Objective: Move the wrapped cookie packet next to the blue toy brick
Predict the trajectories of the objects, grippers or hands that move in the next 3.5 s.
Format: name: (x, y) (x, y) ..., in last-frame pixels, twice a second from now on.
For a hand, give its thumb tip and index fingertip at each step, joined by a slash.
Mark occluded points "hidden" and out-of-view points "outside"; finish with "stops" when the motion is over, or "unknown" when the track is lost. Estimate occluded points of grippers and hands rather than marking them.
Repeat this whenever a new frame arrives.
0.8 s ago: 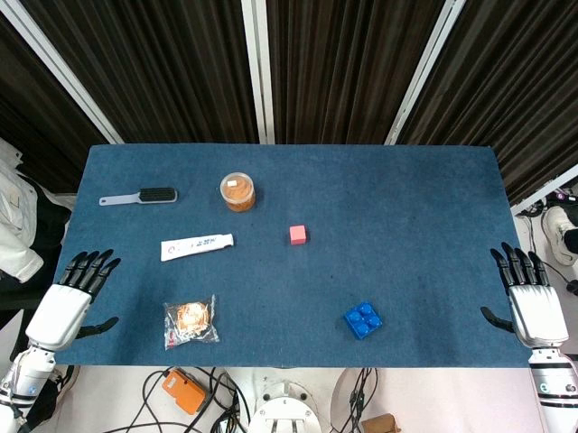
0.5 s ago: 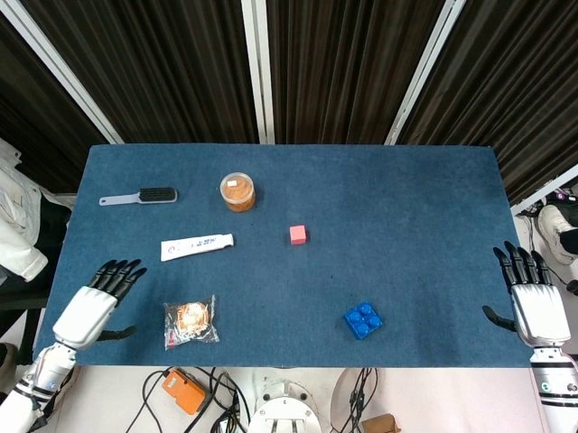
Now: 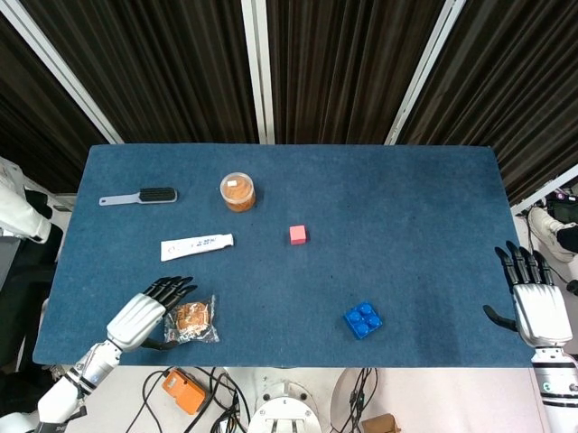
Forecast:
wrapped cookie packet: (191, 322) (193, 324) (209, 318) (251, 309) (288, 312) stops
left robot hand: (178, 343)/(197, 286) (193, 339)/(204, 302) (217, 329)/(222, 304) (259, 320)/(265, 295) (294, 323)/(301, 299) (299, 332)/(320, 288) (267, 315)/(293, 262) (154, 299)/(156, 241)

